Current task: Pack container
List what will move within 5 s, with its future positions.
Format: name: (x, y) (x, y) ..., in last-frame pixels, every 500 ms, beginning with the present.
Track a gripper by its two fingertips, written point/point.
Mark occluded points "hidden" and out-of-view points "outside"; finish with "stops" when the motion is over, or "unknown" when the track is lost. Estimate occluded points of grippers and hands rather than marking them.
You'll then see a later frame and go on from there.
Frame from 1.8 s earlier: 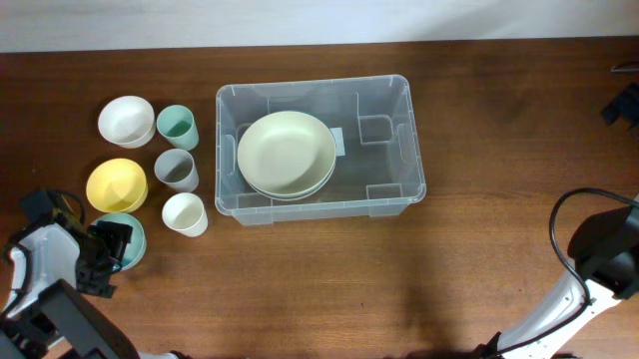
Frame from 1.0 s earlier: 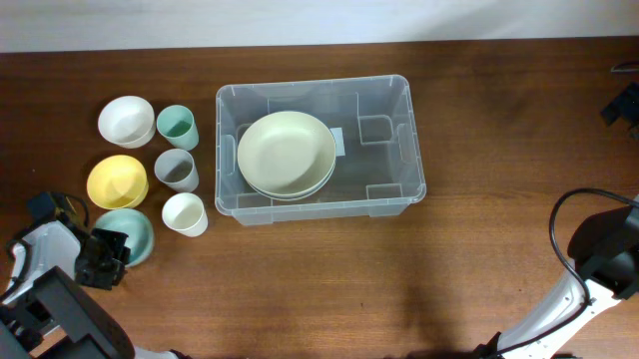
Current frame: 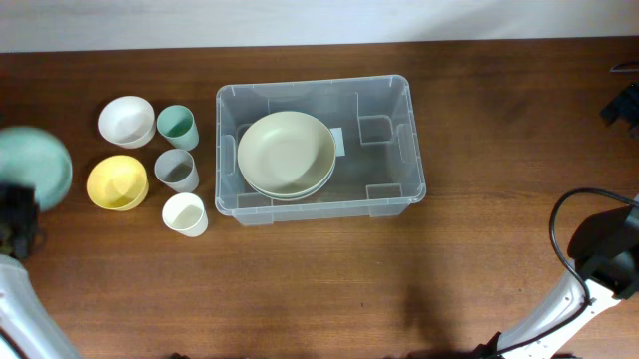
mint green bowl: (28, 170) (234, 43) (332, 87) (368, 117) (365, 133) (363, 143) stops
robot's left gripper: (29, 207)/(29, 207) (218, 63)/(218, 63) (342, 98)/(342, 98) (340, 124)/(342, 124) (338, 131)/(339, 131) (336, 135)/(345, 135) (324, 94)/(370, 98) (117, 88)/(170, 64) (69, 182)/(108, 144) (93, 224)/(124, 187) (108, 221)/(127, 194)

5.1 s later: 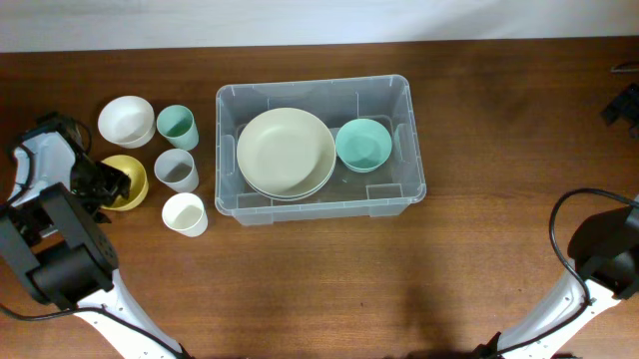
yellow bowl: (118, 182) (116, 188) (77, 168) (165, 41) (351, 69) (369, 108) (367, 122) (372, 128) (369, 135) (366, 138) (364, 141)
robot's left gripper: (111, 221)/(127, 198) (119, 214)/(120, 212) (42, 216)/(42, 216) (161, 49)/(161, 49) (348, 90)/(348, 90) (342, 120)/(342, 119) (341, 132)/(342, 132) (346, 135)/(349, 135) (343, 135)/(353, 134) (340, 134)/(352, 132) (336, 130)/(344, 129)

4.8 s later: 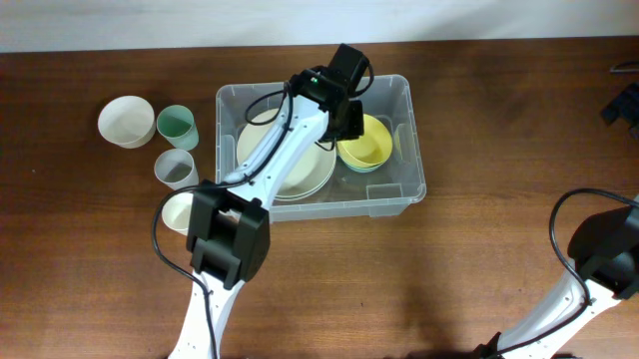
white bowl: (127, 122) (127, 122) (127, 122) (127, 122) (127, 122) (127, 122) (127, 122) (127, 122) (124, 122) (120, 123) (150, 122)
robot's left gripper: (336, 131)/(351, 130) (341, 130)/(341, 130) (338, 138)/(343, 138) (334, 117)/(363, 117) (222, 64)/(273, 51) (95, 124)/(130, 87) (104, 154)/(131, 117) (110, 159)/(134, 124) (121, 161)/(137, 138) (125, 146)/(125, 146) (93, 116)/(93, 116)

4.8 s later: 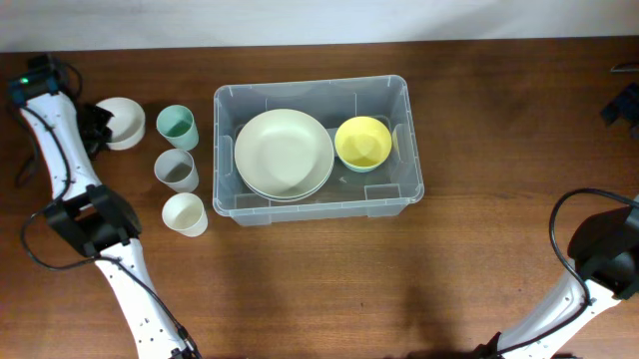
white bowl: (117, 124) (199, 121) (281, 118) (363, 115) (364, 133) (366, 136) (367, 136) (366, 138) stops
robot's left gripper: (110, 145)/(110, 145) (152, 46)/(152, 46) (337, 86)/(337, 86) (340, 121)/(340, 121) (342, 140)/(343, 140) (342, 139)/(353, 138) (345, 131)/(356, 130) (342, 130)/(353, 130) (329, 120)/(345, 122) (186, 63)/(231, 50) (113, 102)/(162, 79)

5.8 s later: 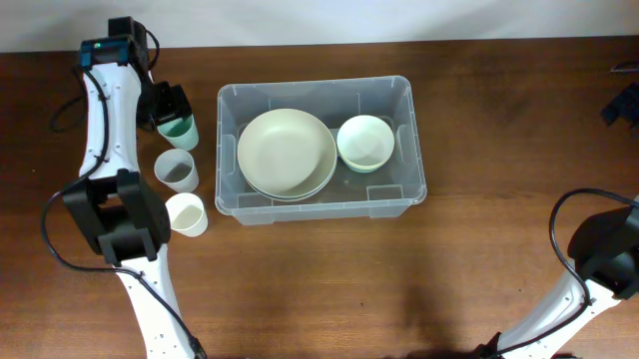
mint green cup: (178, 128) (178, 128) (178, 128) (173, 127) (170, 125) (174, 65) (266, 73) (354, 129) (367, 163) (364, 174) (362, 173)
robot's left gripper: (140, 136)/(184, 118) (137, 137)/(176, 120) (131, 133)/(169, 119) (147, 136)/(164, 131) (157, 129)/(157, 128) (149, 62)/(149, 62) (266, 72)/(266, 72) (355, 129)/(355, 129) (355, 159)/(355, 159) (352, 172)/(352, 172) (350, 165)/(351, 165)

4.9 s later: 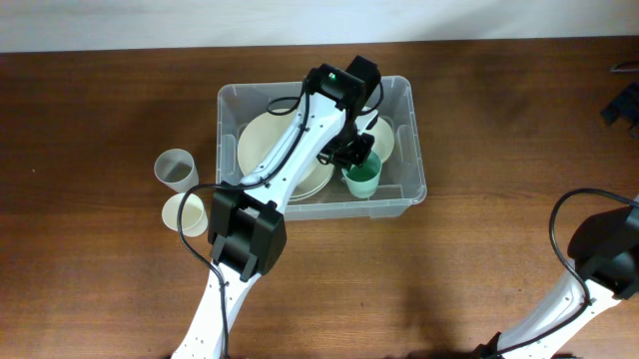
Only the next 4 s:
robot's left gripper: (350, 167)/(350, 167) (349, 161)/(351, 161) (350, 155)/(352, 156) (349, 154)/(354, 156) (341, 135)/(354, 140) (264, 79)/(301, 84) (126, 102)/(174, 88) (118, 173)/(158, 153) (135, 189)/(171, 170)

